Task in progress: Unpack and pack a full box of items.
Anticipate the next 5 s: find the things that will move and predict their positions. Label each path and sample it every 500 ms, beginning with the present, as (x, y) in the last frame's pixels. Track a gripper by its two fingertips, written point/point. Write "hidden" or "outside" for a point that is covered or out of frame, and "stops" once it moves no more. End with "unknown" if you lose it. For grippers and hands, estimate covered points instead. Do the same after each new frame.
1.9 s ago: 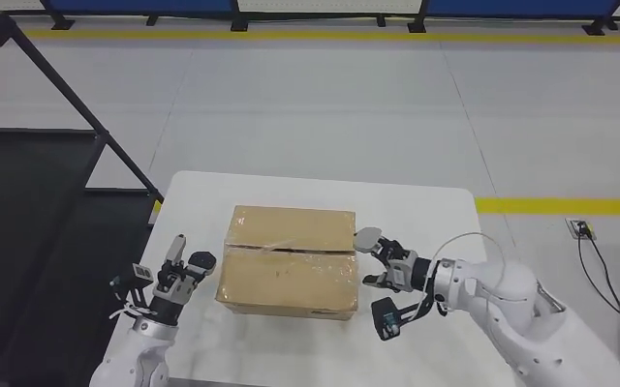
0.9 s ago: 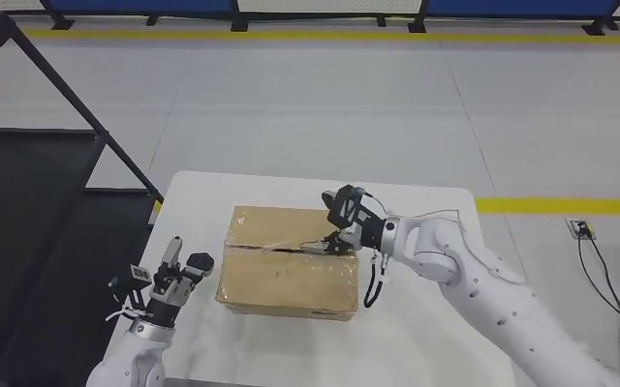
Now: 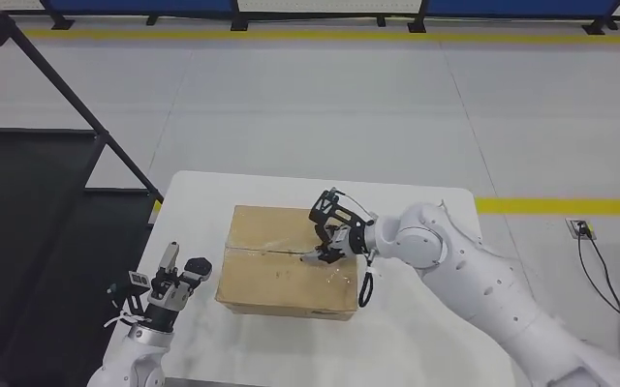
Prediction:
robot's left gripper: (205, 262)/(172, 244) (203, 262)/(169, 245) (203, 263)/(169, 247) (204, 264)/(170, 248) (206, 258)/(172, 243) (210, 257)/(178, 241) (202, 250)/(170, 233) (244, 247)/(233, 214) (245, 240)/(233, 210) (253, 237)/(254, 207) (270, 245)/(279, 219)
robot's right gripper: (301, 262)/(320, 230) (301, 243)/(301, 242) (300, 235)/(300, 235) (303, 232)/(304, 232) (291, 250)/(310, 218) (290, 267)/(315, 219) (299, 263)/(334, 208) (333, 276)/(368, 222) (338, 310)/(356, 247) (316, 319)/(326, 254) (323, 324)/(332, 260)

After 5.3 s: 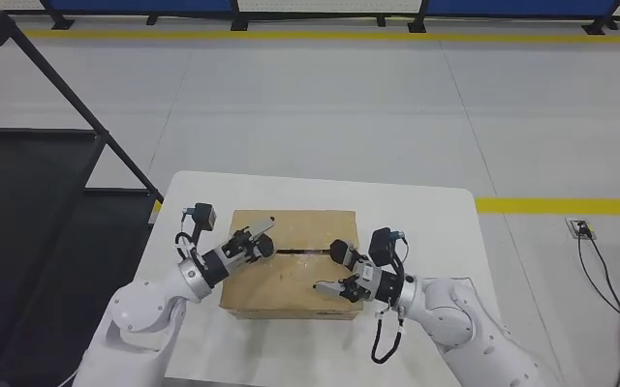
robot's left gripper: (269, 241)/(272, 218) (231, 243)/(201, 233) (213, 252)/(174, 245) (218, 258)/(176, 250) (220, 258)/(176, 252) (220, 258)/(173, 254) (223, 261)/(178, 257) (225, 264)/(181, 259) (226, 264)/(183, 259) (233, 265)/(193, 258) (235, 266)/(196, 259)
robot's right gripper: (315, 289)/(334, 244) (313, 282)/(334, 243) (324, 271)/(334, 260) (306, 268)/(324, 276) (289, 269)/(318, 281) (300, 272)/(302, 273) (322, 258)/(322, 258) (339, 255)/(339, 255) (342, 255)/(342, 255) (344, 263)/(344, 263) (356, 265)/(356, 264)

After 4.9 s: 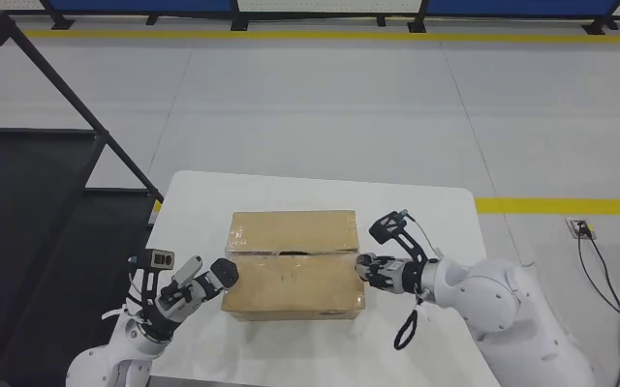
robot's left gripper: (236, 266)/(196, 259) (237, 267)/(198, 260) (237, 266)/(200, 258) (238, 266)/(201, 258) (236, 268)/(197, 262) (235, 271)/(196, 265) (223, 253)/(186, 238) (243, 246)/(215, 225) (253, 247)/(230, 223) stops
robot's right gripper: (354, 267)/(355, 267) (364, 261)/(365, 261) (360, 252)/(360, 252) (360, 238)/(360, 237) (363, 224)/(364, 224) (364, 225)/(364, 225) (367, 230)/(367, 230) (370, 222)/(371, 222) (367, 224)/(368, 224) (367, 230)/(381, 216) (365, 247)/(410, 206)

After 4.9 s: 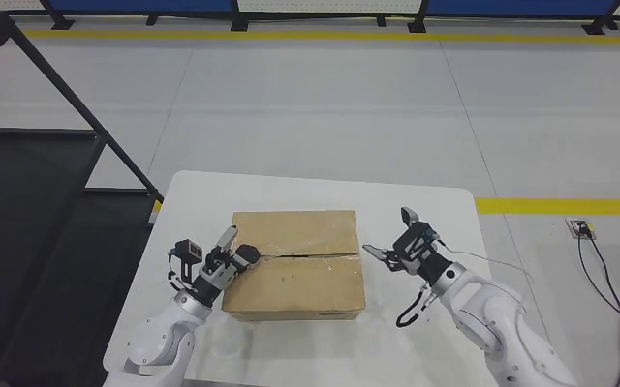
robot's left gripper: (255, 251)/(233, 227) (255, 251)/(233, 227) (256, 251)/(232, 228) (259, 251)/(236, 227) (259, 252)/(236, 229) (257, 253)/(231, 232) (207, 245)/(155, 239) (185, 260)/(131, 256) (184, 255)/(129, 252) (176, 259)/(117, 257) (173, 264)/(113, 264)
robot's right gripper: (362, 249)/(405, 208) (320, 261)/(365, 209) (268, 256)/(307, 205) (282, 283)/(317, 230) (307, 274)/(349, 230) (319, 261)/(364, 228) (315, 234)/(352, 216) (321, 222)/(344, 227) (310, 229)/(332, 248) (287, 233)/(310, 250) (246, 235)/(271, 254)

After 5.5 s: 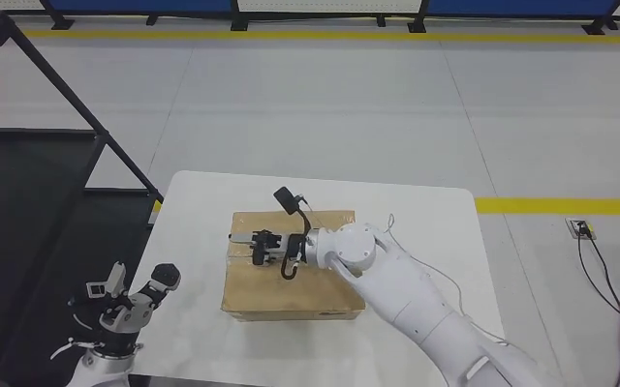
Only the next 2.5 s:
robot's left gripper: (176, 267)/(116, 265) (192, 262)/(139, 257) (203, 258)/(153, 252) (207, 258)/(159, 251) (208, 260)/(161, 253) (210, 258)/(165, 249)
robot's right gripper: (231, 235)/(257, 253) (265, 230)/(287, 246) (304, 234)/(328, 249) (353, 228)/(376, 244) (348, 220)/(369, 238) (337, 233)/(359, 253)

